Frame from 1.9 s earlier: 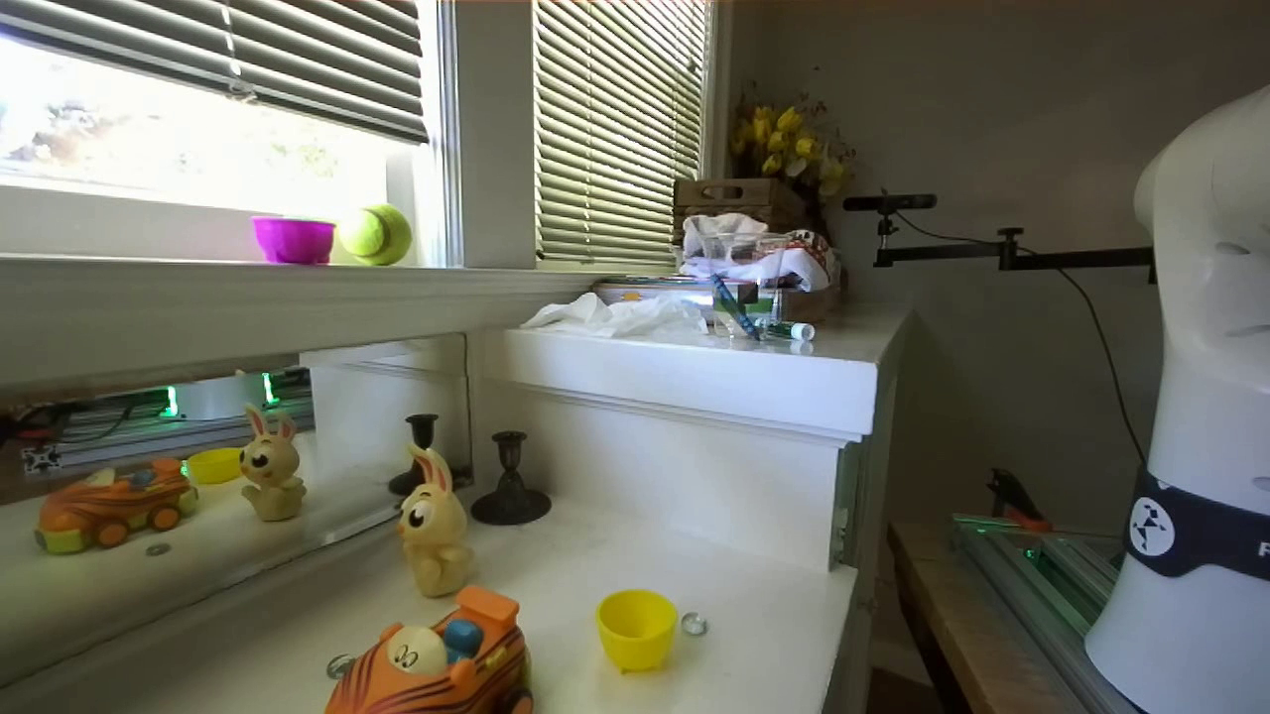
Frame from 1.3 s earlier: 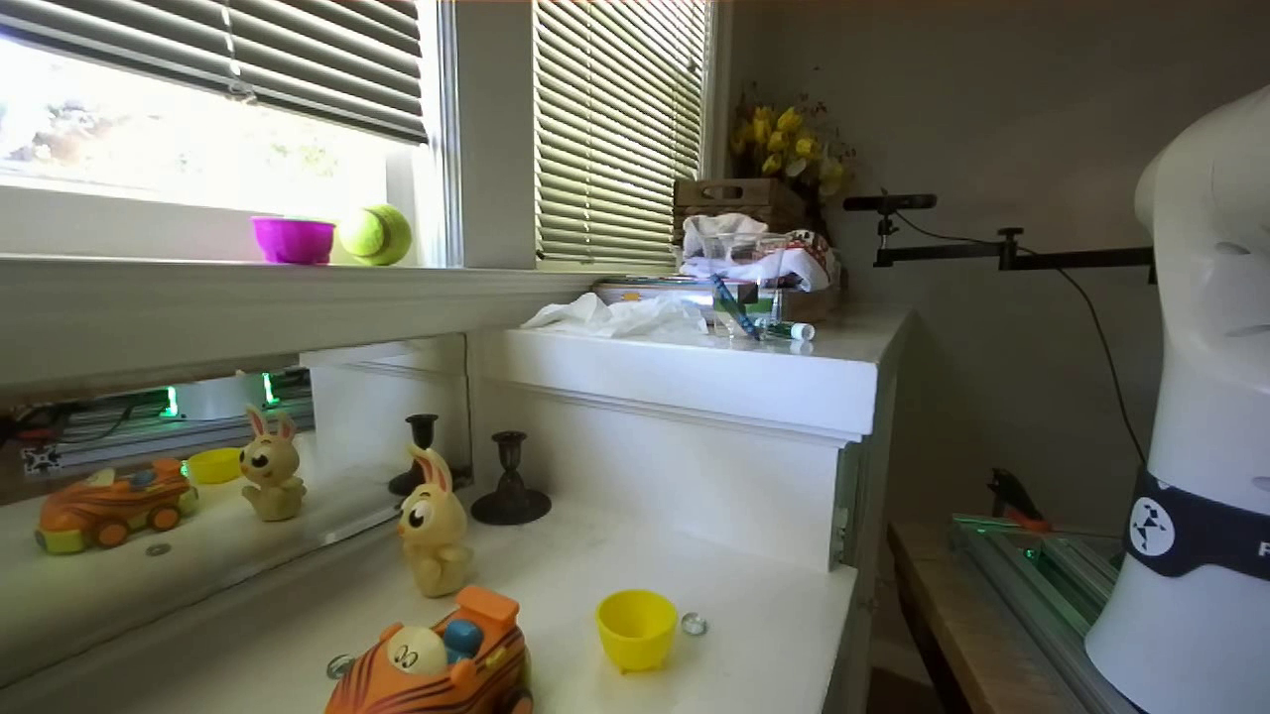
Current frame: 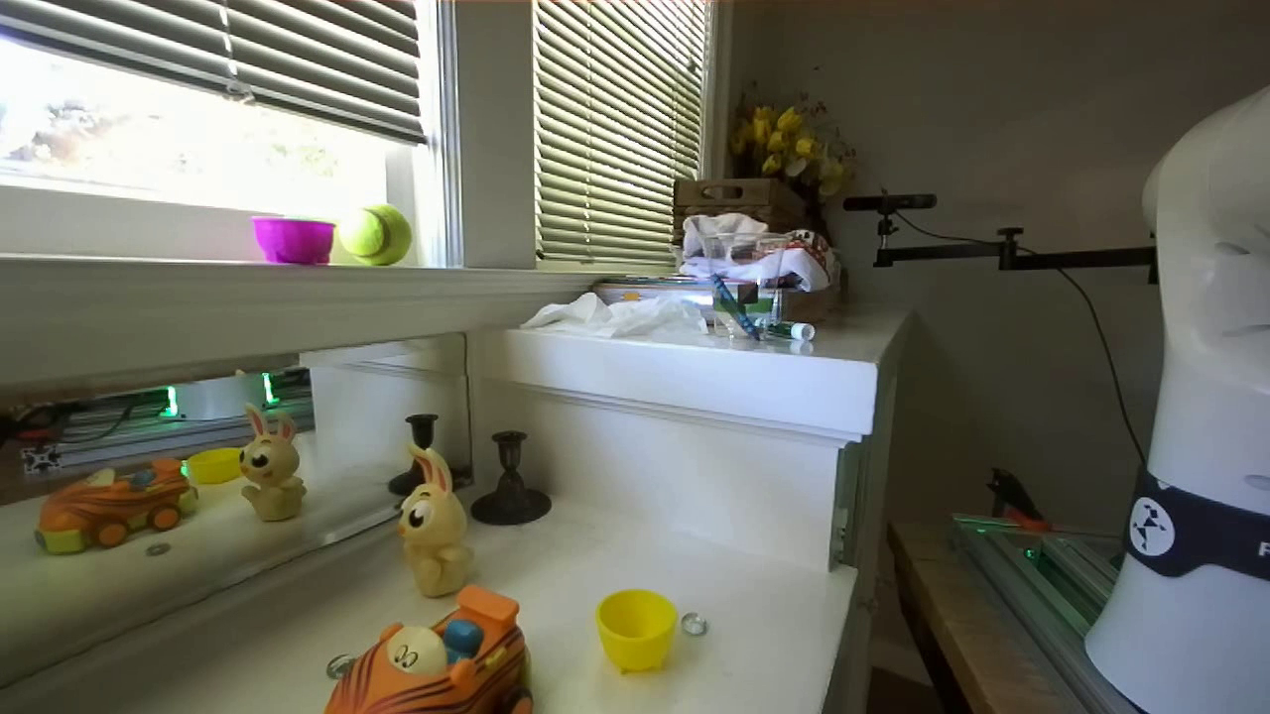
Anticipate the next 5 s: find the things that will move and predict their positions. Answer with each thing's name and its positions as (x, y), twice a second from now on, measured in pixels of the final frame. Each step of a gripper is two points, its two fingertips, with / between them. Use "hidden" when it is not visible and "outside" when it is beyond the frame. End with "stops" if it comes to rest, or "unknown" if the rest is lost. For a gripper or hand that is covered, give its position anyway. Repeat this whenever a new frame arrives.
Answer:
slatted window blind: (248, 52) (270, 44) (293, 37) (351, 20) hidden hidden hidden hidden hidden hidden hidden
white blind pull cord: hidden hidden hidden hidden (371, 79) (403, 141) (431, 182) (443, 198) (419, 194) (401, 194) (377, 194)
gripper: outside outside outside outside (354, 80)/(353, 80) (405, 202)/(404, 202) (441, 278)/(440, 279) (461, 319)/(459, 319) (503, 385)/(487, 400) (505, 365)/(464, 399) (527, 241)/(475, 254)

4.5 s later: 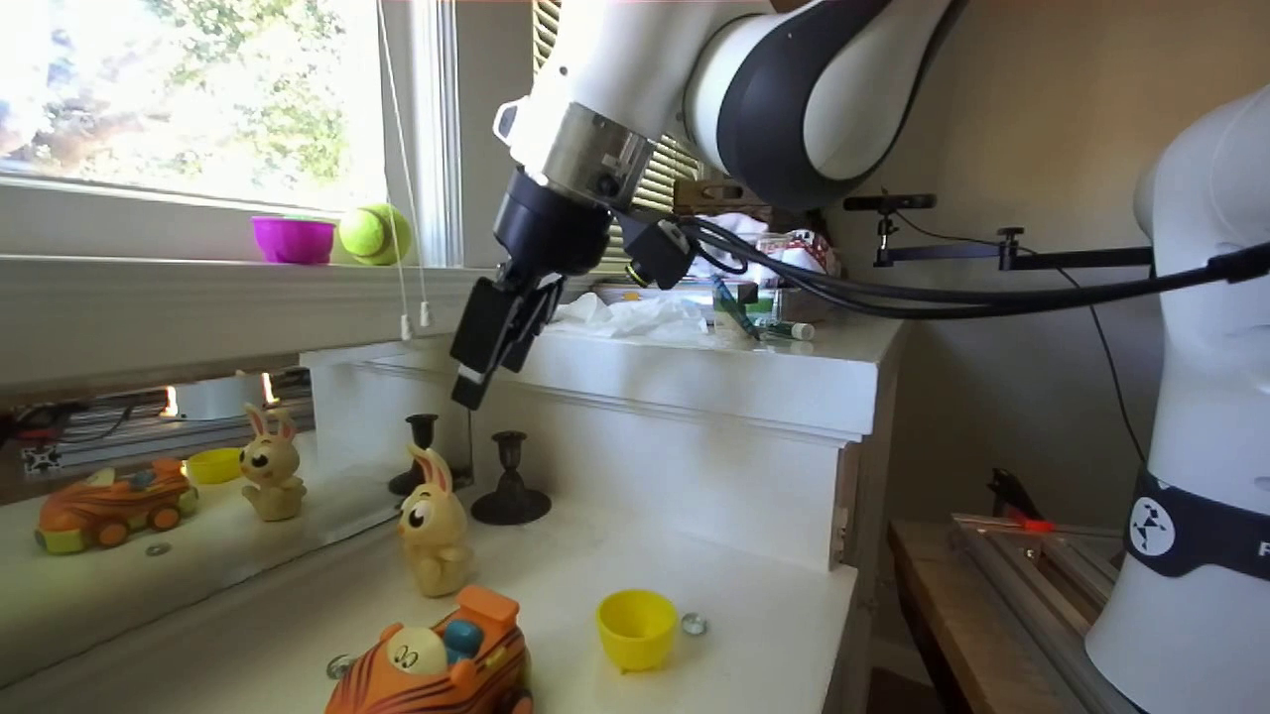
white blind pull cord: (403, 194) (378, 194) (365, 194) stops
gripper: (506, 369)/(466, 402) (522, 253)/(471, 269) (589, 106)/(541, 94) (653, 134)/(606, 129) (656, 177)/(608, 176) (648, 221)/(599, 223) (658, 245)/(606, 247) (659, 275)/(605, 276) (659, 306)/(605, 308) (647, 322)/(609, 325) (630, 327)/(621, 327)

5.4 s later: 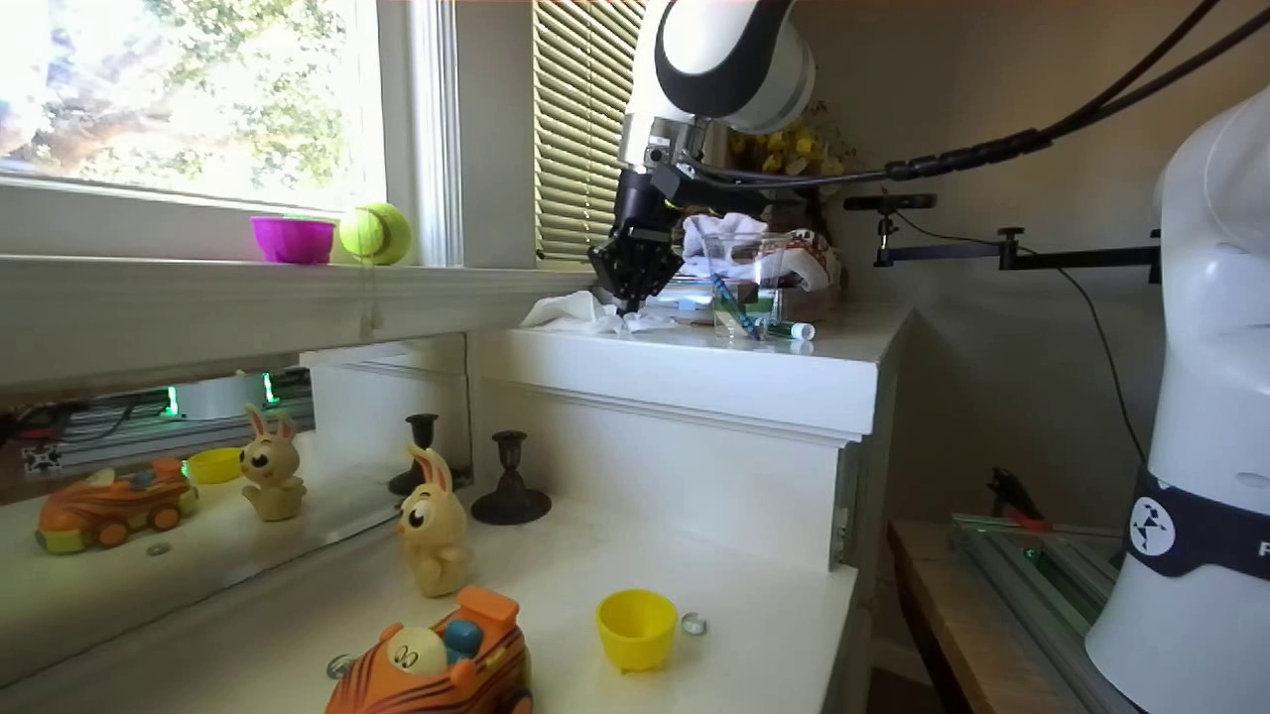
white paper towel: (595, 313) (558, 281) (500, 161) (453, 86) (403, 20) (373, 14) hidden hidden hidden hidden hidden
gripper: (625, 326)/(624, 326) (596, 287)/(595, 287) (559, 172)/(558, 171) (482, 58)/(481, 58) (395, 4)/(394, 4) outside outside outside outside outside outside

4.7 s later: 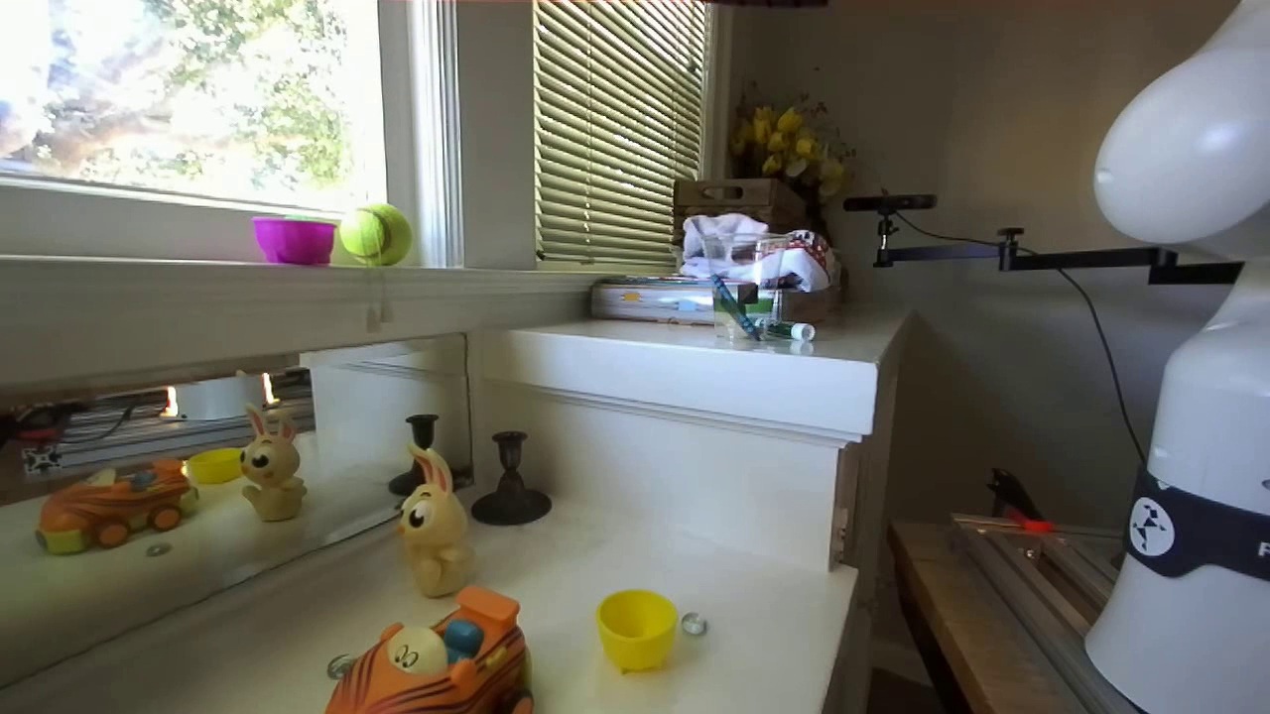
gripper: outside outside outside outside outside (230, 41)/(229, 42) (216, 9)/(214, 10) outside outside outside outside

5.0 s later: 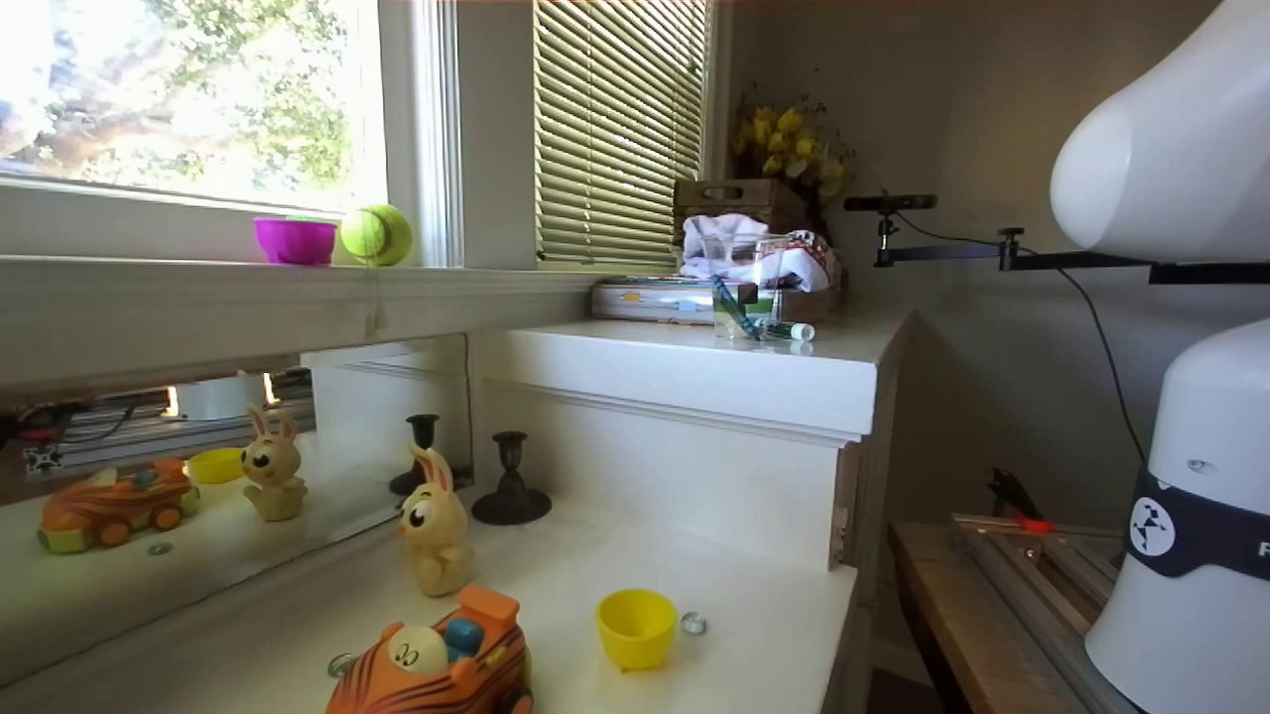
white paper towel: hidden hidden hidden (250, 75) (244, 40) hidden hidden hidden hidden (224, 20) hidden
white blind pull cord: (367, 194) (367, 194) (380, 193) (394, 193) (385, 194) (385, 194) (381, 194) (383, 194) (374, 193) stops
gripper: outside outside (237, 6)/(236, 7) (283, 84)/(282, 85) (274, 37)/(272, 37) outside outside outside outside (249, 10)/(247, 10) outside

